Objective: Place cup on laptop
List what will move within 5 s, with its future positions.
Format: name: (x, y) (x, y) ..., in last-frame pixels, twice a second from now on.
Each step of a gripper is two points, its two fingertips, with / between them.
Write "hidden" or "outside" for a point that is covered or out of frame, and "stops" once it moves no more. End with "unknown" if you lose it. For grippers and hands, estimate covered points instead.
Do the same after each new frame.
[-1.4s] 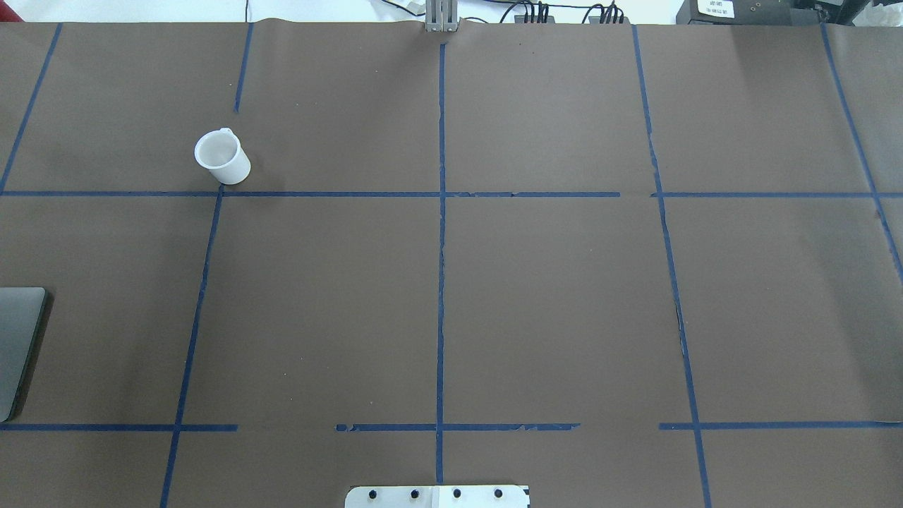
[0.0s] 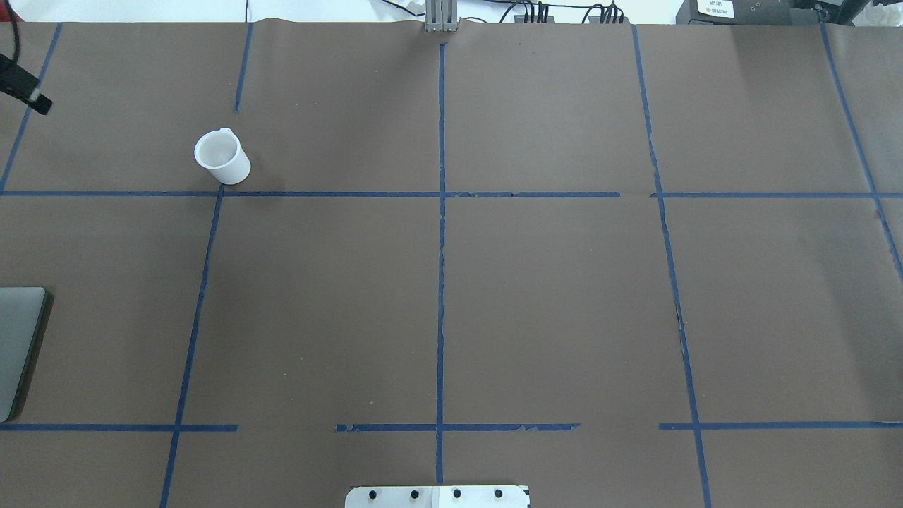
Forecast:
white cup: (223, 157) (223, 157) (223, 157) (223, 157) (223, 157) (223, 157) (222, 158) (220, 157) (197, 124) (159, 125) (63, 188)
robot's left gripper: outside/(42, 103) (119, 114)/(167, 124) (165, 99)/(213, 108) (194, 112)/(239, 119) (212, 127)/(253, 133) (213, 134)/(251, 139) (217, 139)/(241, 142) (222, 139)/(234, 141) (206, 109)/(214, 110) (149, 107)/(157, 108) (52, 168)/(61, 169)

